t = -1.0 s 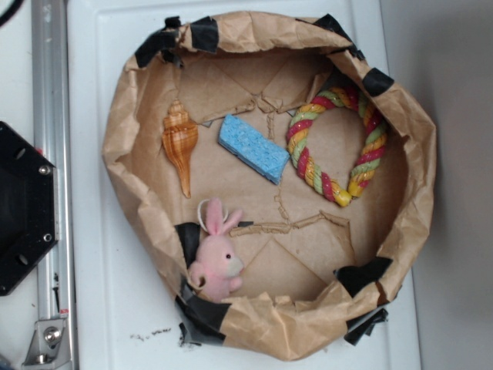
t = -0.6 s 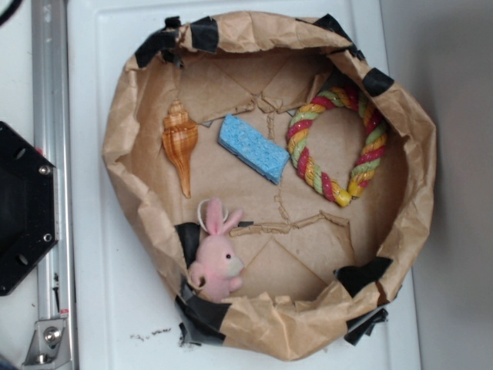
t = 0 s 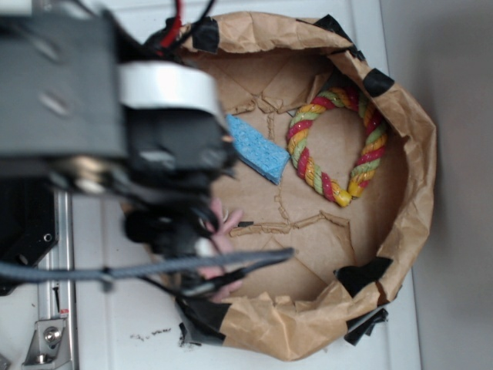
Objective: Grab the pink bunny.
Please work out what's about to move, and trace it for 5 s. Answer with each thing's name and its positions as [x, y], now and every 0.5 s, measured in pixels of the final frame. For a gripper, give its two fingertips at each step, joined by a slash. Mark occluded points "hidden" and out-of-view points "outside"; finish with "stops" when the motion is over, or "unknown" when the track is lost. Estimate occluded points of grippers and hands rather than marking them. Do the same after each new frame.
pink plush bunny: [216, 257] [214, 258] [210, 261] [202, 263] stops
robot's right gripper: [139, 136]/[162, 225] [239, 173]/[289, 233] [219, 222]/[266, 272] [194, 224]/[237, 273] [195, 226]/[223, 258] [280, 202]/[291, 220] [239, 169]/[270, 201] [165, 201]/[229, 240] [187, 251]/[243, 289] [175, 274]/[217, 303] [196, 259]/[228, 289]

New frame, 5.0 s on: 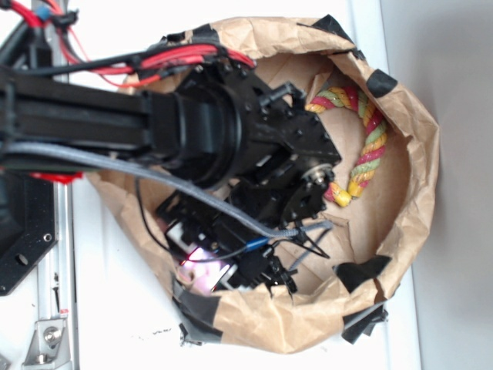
pink plush bunny: [199, 263] [200, 262] [200, 262] [202, 263] [205, 267] hidden hidden [212, 257] [213, 254] [213, 255] [214, 259]
robot's right gripper: [196, 259]/[228, 289] [286, 224]/[296, 243] [260, 206]/[289, 237] [211, 240]/[266, 288] [186, 259]/[240, 308] [134, 277]/[185, 322] [144, 284]/[179, 326] [201, 252]/[229, 295] [289, 224]/[301, 247] [242, 213]/[280, 250] [204, 260]/[257, 311]

